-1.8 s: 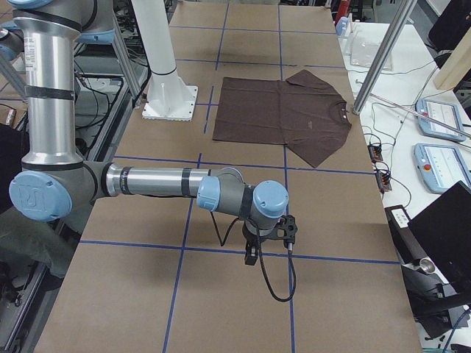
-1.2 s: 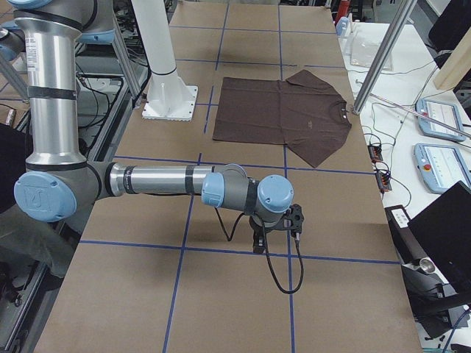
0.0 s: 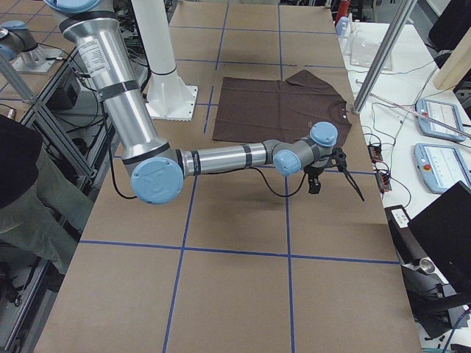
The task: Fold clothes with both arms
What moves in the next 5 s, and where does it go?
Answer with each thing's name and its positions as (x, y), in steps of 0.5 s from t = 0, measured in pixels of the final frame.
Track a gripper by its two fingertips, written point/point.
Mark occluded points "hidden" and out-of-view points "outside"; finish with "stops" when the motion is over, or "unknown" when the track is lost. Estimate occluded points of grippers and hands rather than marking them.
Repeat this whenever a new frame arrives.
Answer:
robot's left gripper: outside outside outside outside outside outside outside outside outside outside (296, 11)/(295, 17)
robot's right gripper: (305, 173)/(310, 192) (310, 156)/(312, 172) (312, 155)/(312, 170) (312, 158)/(313, 173) (312, 160)/(313, 172) (313, 164)/(313, 169) (316, 155)/(316, 156) (315, 124)/(315, 124) (310, 112)/(310, 113) (309, 104)/(311, 117) (307, 102)/(307, 116)

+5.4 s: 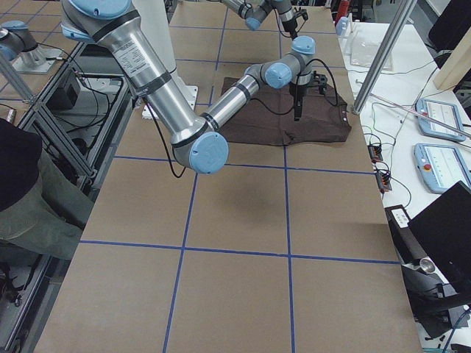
robot's left gripper: (296, 44)/(298, 50) (305, 63)/(308, 70) (307, 65)/(310, 73) (306, 67)/(309, 75) (307, 69)/(309, 75) (306, 70)/(309, 76) (306, 70)/(308, 76) (307, 71)/(308, 76) (308, 73)/(308, 74) (311, 73)/(311, 73) (312, 85)/(312, 85)

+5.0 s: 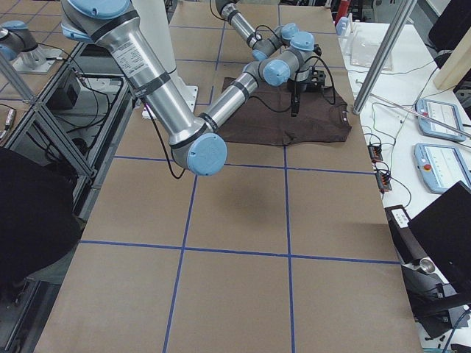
robot's left gripper: (312, 85)/(312, 85) (311, 93)/(311, 94) (308, 91)/(311, 94) (289, 75)/(290, 81) (275, 54)/(274, 60) stops
robot's right gripper: (293, 101)/(293, 116) (295, 101)/(295, 117) (294, 101)/(293, 116) (273, 106)/(271, 121) (242, 121)/(238, 137) (224, 130)/(220, 144) (219, 129)/(214, 142) (217, 130)/(213, 142) (216, 132)/(212, 144) (216, 136)/(213, 143) (214, 136)/(214, 136)

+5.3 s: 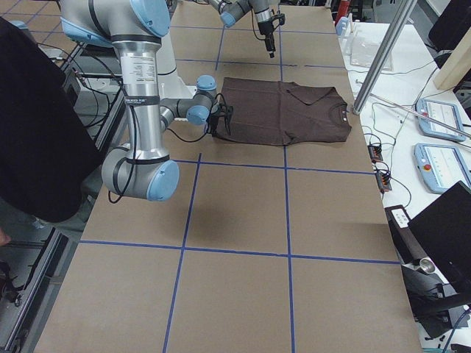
robot's left gripper: (274, 52)/(272, 58) (253, 65)/(256, 70) (232, 72)/(236, 79) (219, 75)/(224, 82) (218, 75)/(223, 83) (222, 74)/(227, 82) (224, 74)/(229, 82) (226, 77)/(228, 81) (226, 78)/(228, 81) (227, 79)/(228, 79) (226, 71)/(226, 71)
robot's right gripper: (214, 134)/(214, 135) (216, 127)/(216, 128) (217, 121)/(217, 122) (218, 119)/(218, 119) (218, 119)/(218, 119) (218, 119)/(218, 119) (218, 119)/(218, 119) (218, 119)/(218, 119) (218, 119)/(218, 119) (218, 118)/(218, 118) (213, 109)/(212, 110)

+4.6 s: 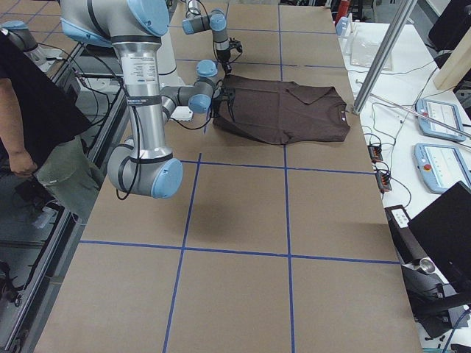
dark brown T-shirt: (280, 110) (275, 108) (262, 106) (246, 105) (252, 105) (258, 105) (264, 105) (269, 104) stops
robot's left gripper: (228, 78)/(228, 78) (225, 70)/(225, 70) (212, 59)/(212, 59) (194, 51)/(194, 51) (219, 48)/(219, 48) (253, 54)/(253, 54) (274, 61)/(274, 61) (282, 64)/(282, 64) (285, 68)/(285, 68) (287, 67)/(287, 69) (287, 59)/(290, 66)
robot's right gripper: (217, 117)/(217, 117) (211, 108)/(211, 108) (199, 103)/(199, 104) (193, 100)/(193, 100) (220, 105)/(220, 106) (255, 115)/(255, 115) (275, 121)/(275, 121) (284, 122)/(284, 123) (289, 122)/(289, 122) (289, 121)/(289, 122) (281, 113)/(281, 124)

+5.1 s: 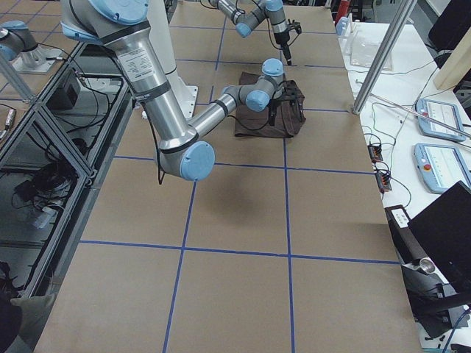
dark brown T-shirt: (269, 105) (269, 105) (269, 105) (265, 108) (256, 114) (247, 120) (239, 124) (232, 127) stops
robot's left gripper: (286, 58)/(289, 65) (286, 57)/(289, 63) (286, 56)/(289, 61) (286, 55)/(289, 61) (286, 55)/(289, 61) (286, 55)/(289, 61) (286, 55)/(289, 61) (272, 63)/(276, 67) (239, 80)/(246, 85) (228, 84)/(235, 90) (219, 87)/(226, 93)
robot's right gripper: (274, 111)/(272, 125) (253, 118)/(249, 132) (242, 125)/(238, 138) (237, 129)/(235, 138) (234, 131)/(234, 131) (222, 135)/(222, 136) (186, 144)/(186, 145) (195, 131)/(190, 140) (230, 107)/(222, 122) (239, 97)/(232, 114) (241, 96)/(234, 113)

